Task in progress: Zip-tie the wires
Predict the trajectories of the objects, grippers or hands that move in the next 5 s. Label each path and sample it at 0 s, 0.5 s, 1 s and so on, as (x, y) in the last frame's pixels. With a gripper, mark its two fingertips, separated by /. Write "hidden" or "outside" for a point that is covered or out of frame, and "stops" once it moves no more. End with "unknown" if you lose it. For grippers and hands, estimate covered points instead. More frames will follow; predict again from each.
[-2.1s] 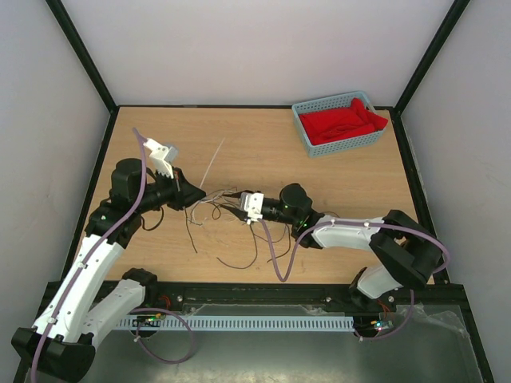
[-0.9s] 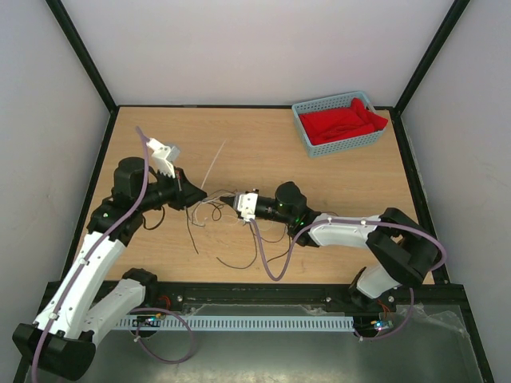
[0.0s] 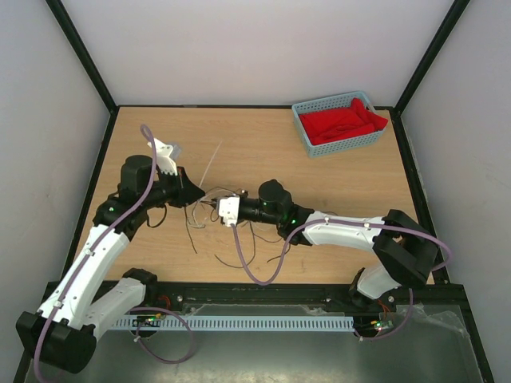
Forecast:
robot's left gripper: (203, 192)/(204, 192) (201, 191)/(203, 192) (202, 192)/(203, 192) (203, 193)/(204, 193) (204, 194)/(206, 194) (204, 194)/(206, 194) (204, 194)/(206, 194) (204, 194)/(206, 194) (204, 193)/(205, 194) (210, 195)/(211, 196) (213, 197)/(215, 198)
robot's right gripper: (210, 204)/(211, 201) (226, 210)/(228, 197) (231, 205)/(232, 198) (236, 185)/(240, 173) (233, 192)/(236, 181) (233, 190)/(233, 189) (233, 192)/(234, 186) (231, 190)/(231, 190) (240, 192)/(245, 177) (236, 173)/(247, 166) (217, 177)/(227, 175)

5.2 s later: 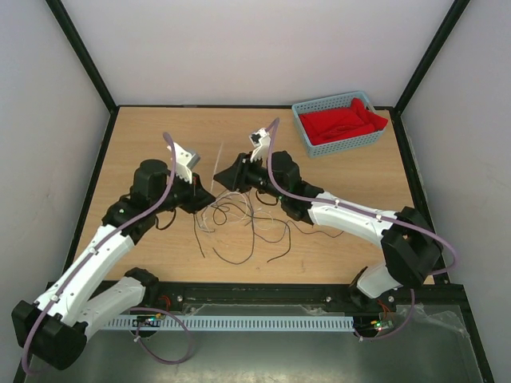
white zip tie: (216, 170) (220, 175) (221, 171) (221, 165) (222, 161) (221, 160) (220, 159) (220, 158) (220, 157) (220, 155) (206, 161)
robot's left gripper: (214, 197)/(216, 198) (214, 196)/(215, 197) (214, 195)/(216, 196) (215, 194)/(216, 195) (217, 193)/(218, 193) (218, 196)/(219, 197) (213, 191)/(224, 196) (215, 187)/(220, 190) (219, 188)/(221, 189) (223, 188)/(224, 189) (219, 191)/(220, 192)
robot's right gripper: (214, 177)/(219, 175) (212, 179)/(218, 177) (212, 181)/(219, 180) (213, 177)/(213, 177) (219, 162)/(219, 162) (218, 165)/(218, 165) (216, 165)/(216, 165) (216, 165)/(216, 165) (215, 166)/(215, 166) (215, 159)/(215, 159) (217, 158)/(220, 158)

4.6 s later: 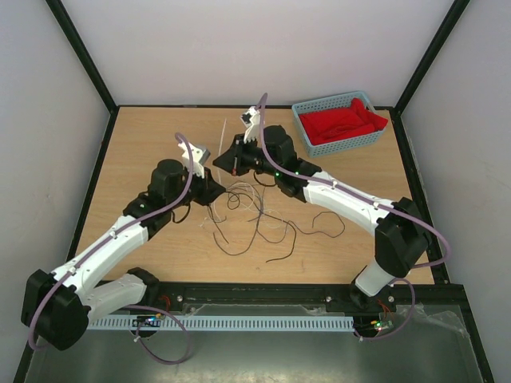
bundle of thin wires: (258, 213) (252, 215) (246, 214) (242, 208) stops
white zip tie: (220, 155) (202, 163) (185, 168) (182, 153) (181, 160) stops
robot's left gripper: (223, 189)/(225, 189) (211, 197)/(213, 197) (194, 195)/(195, 194) (189, 172)/(191, 172) (183, 177)/(195, 173) (162, 168)/(184, 161) (151, 169)/(176, 164) (142, 176)/(170, 174) (151, 188)/(177, 189) (150, 183)/(176, 183) (149, 182)/(176, 182)
robot's right gripper: (215, 160)/(215, 160) (224, 151)/(232, 149) (264, 152)/(277, 148) (274, 162)/(289, 156) (285, 161)/(304, 153) (307, 170)/(331, 166) (328, 192)/(353, 193) (329, 192)/(353, 192) (329, 181)/(354, 182) stops

